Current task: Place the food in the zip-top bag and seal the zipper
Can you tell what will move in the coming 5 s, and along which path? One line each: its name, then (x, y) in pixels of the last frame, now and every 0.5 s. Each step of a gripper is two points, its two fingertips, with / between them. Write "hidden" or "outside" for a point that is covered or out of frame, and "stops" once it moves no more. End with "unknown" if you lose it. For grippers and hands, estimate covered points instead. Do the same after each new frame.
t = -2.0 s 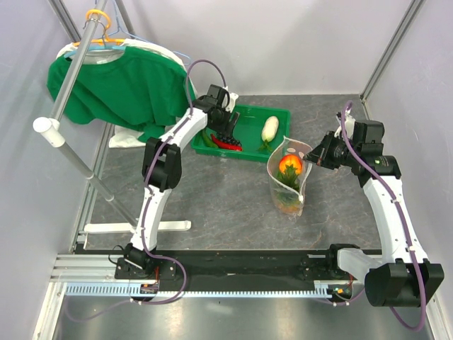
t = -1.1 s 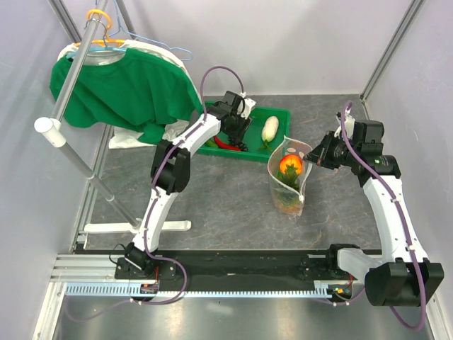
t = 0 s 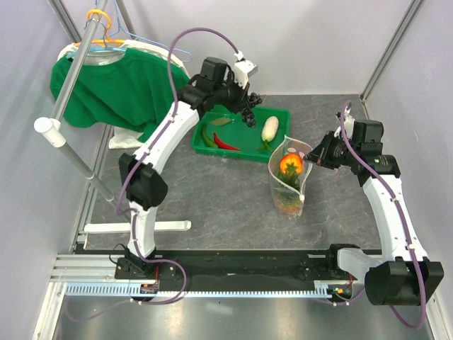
clear zip-top bag: (289, 177) (289, 177) (287, 177) (287, 178) (287, 178) (289, 177) (292, 177) (298, 183) stops
dark grape bunch: (249, 109) (285, 129) (282, 166) (281, 172) (279, 169) (282, 170) (289, 168) (292, 169) (290, 170) (287, 174) (287, 174)
robot's left gripper: (250, 106)/(250, 106) (280, 119)/(280, 119) (283, 161)/(283, 161) (286, 153)/(296, 158) (254, 162)/(266, 170) (275, 170)/(275, 170) (288, 166)/(288, 166) (254, 127)/(266, 131) (248, 125)/(260, 130) (262, 137)/(272, 142) (259, 140)/(261, 141)
robot's right gripper: (305, 157)/(305, 157) (305, 157)/(305, 157) (305, 157)/(305, 157) (304, 156)/(304, 156) (305, 156)/(305, 156) (306, 157)/(306, 157) (318, 162)/(318, 162) (325, 169)/(325, 169) stops

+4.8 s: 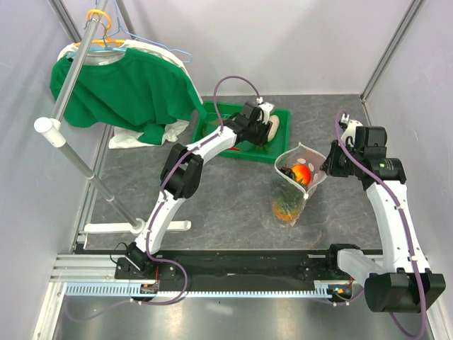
clear zip-top bag: (297, 183) (297, 182) (296, 181) (293, 182) (292, 181) (292, 181) (292, 180) (294, 181) (296, 181) (293, 175) (292, 175)
dark grape bunch: (287, 174) (287, 174) (286, 174) (283, 175) (280, 177) (280, 179) (279, 179) (282, 182) hidden hidden hidden
white radish with green leaves: (271, 130) (257, 120) (247, 123) (249, 119) (256, 137) (271, 178) (281, 160) (295, 174) (290, 174) (284, 164) (285, 165)
robot's left gripper: (259, 138)/(267, 142) (255, 137)/(255, 137) (242, 132)/(242, 132) (240, 130)/(240, 130) (240, 143)/(240, 143) (254, 186)/(254, 186) (273, 161)/(273, 161) (295, 173)/(295, 173) (286, 171)/(300, 180) (254, 137)/(265, 143) (265, 170)/(265, 170)
robot's right gripper: (322, 167)/(322, 167) (321, 167)/(321, 167) (320, 167)/(320, 167) (317, 165)/(317, 165) (305, 154)/(305, 154) (299, 153)/(299, 153) (299, 154)/(299, 154) (300, 155)/(300, 155) (302, 160)/(302, 160) stops

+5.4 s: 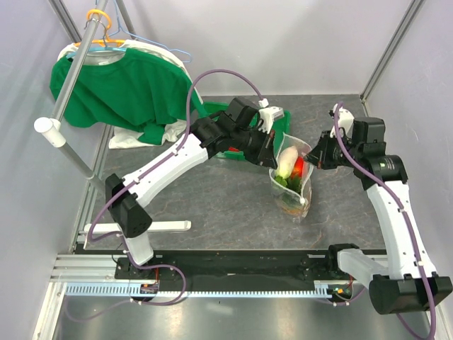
clear zip-top bag: (291, 175) (281, 181) stops
white radish with green leaves: (286, 166) (279, 169) (278, 169) (278, 169) stops
red chili pepper: (224, 144) (224, 144) (224, 144) (224, 144) (225, 145) (233, 131) (251, 118) (270, 129) (278, 154) (283, 163) (288, 173)
green T-shirt: (124, 91) (124, 91) (124, 91) (124, 91) (123, 91) (120, 93) (127, 102) (135, 119) (135, 129) (136, 131) (137, 135)
robot's left gripper: (277, 167)/(277, 167) (267, 161)/(271, 163) (222, 120)/(233, 122) (217, 137)/(225, 138) (213, 140)/(222, 140) (232, 128)/(232, 128) (248, 88)/(248, 88) (284, 119)/(284, 119) (290, 129)/(290, 129) (299, 157)/(299, 157) (295, 170)/(295, 170)

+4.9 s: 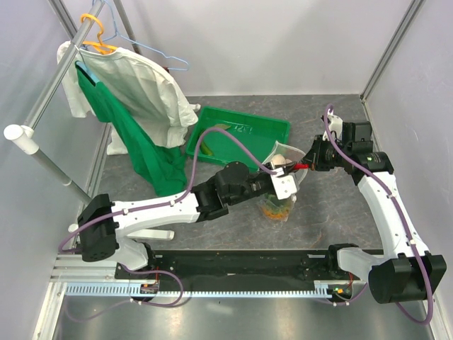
white radish with green leaves: (275, 170) (273, 171) (267, 177) (265, 177) (264, 177) (262, 176) (262, 175) (262, 175) (261, 175) (261, 173) (262, 171)
red chili pepper: (287, 171) (294, 178) (290, 179) (287, 179) (285, 180) (282, 179) (275, 167) (274, 169) (272, 177) (273, 175) (275, 172)
robot's left gripper: (298, 167)/(298, 167) (285, 162)/(292, 178) (303, 158)/(305, 168) (295, 163)/(297, 172) (299, 167)/(300, 176) (293, 171)/(293, 171) (284, 152)/(284, 152) (281, 157)/(283, 158) (281, 163)/(282, 164) (277, 159)/(284, 162) (269, 122)/(284, 133)

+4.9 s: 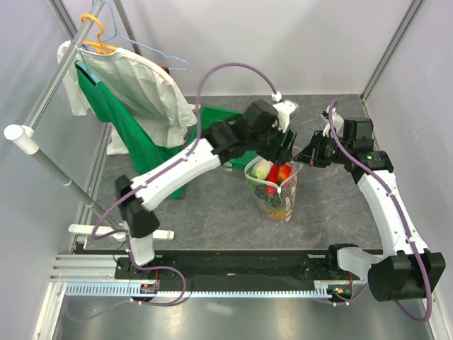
green chili pepper: hidden (203, 142) (203, 142) (205, 143) (208, 143) (230, 128) (249, 88) (286, 128) (283, 158) (273, 166) (270, 169)
robot's left gripper: (277, 150)/(291, 158) (230, 99)/(245, 105) (213, 130)/(225, 132) (201, 142)/(212, 143) (203, 148)/(211, 148) (225, 138)/(230, 139) (241, 93)/(247, 95) (279, 134)/(285, 137) (271, 167)/(277, 170) (261, 167)/(274, 169) (243, 144)/(258, 149)

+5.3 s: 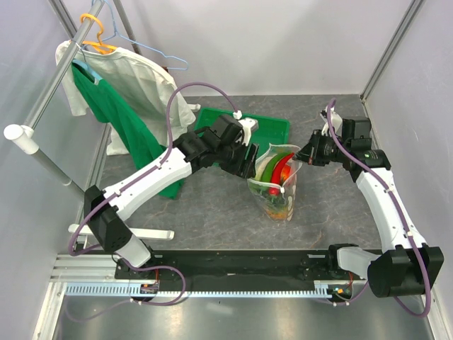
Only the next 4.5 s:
clear zip-top bag: (275, 181) (271, 184) (275, 184) (274, 182) (273, 181) (274, 178) (276, 173) (276, 171) (275, 171) (275, 168)
dark grape bunch: hidden (255, 193) hidden hidden hidden hidden (263, 189) (263, 188) (264, 187) (266, 184)
white radish with green leaves: (263, 170) (259, 179) (259, 188) (258, 187) (258, 186) (259, 182) (262, 174) (262, 173) (263, 172) (263, 169)
red chili pepper: (278, 172) (278, 175) (283, 182) (279, 180) (278, 179) (279, 173) (281, 163) (280, 159) (280, 158) (284, 156)
green chili pepper: (270, 169) (272, 177) (275, 185) (271, 184) (269, 184) (272, 178) (275, 168) (275, 164) (275, 163) (275, 160)
robot's left gripper: (240, 168)/(254, 174) (269, 173)/(269, 173) (277, 183)/(280, 183) (242, 150)/(252, 171) (249, 154)/(246, 176) (257, 169)/(257, 169) (247, 147)/(247, 147) (248, 148)/(248, 148) (248, 147)/(248, 147) (244, 146)/(244, 146)
robot's right gripper: (294, 157)/(294, 157) (282, 160)/(282, 160) (268, 166)/(268, 166) (267, 162)/(267, 162) (267, 161)/(267, 161) (267, 161)/(267, 161) (290, 138)/(304, 126) (307, 177)/(315, 165) (301, 169)/(306, 163) (310, 160)/(310, 160)

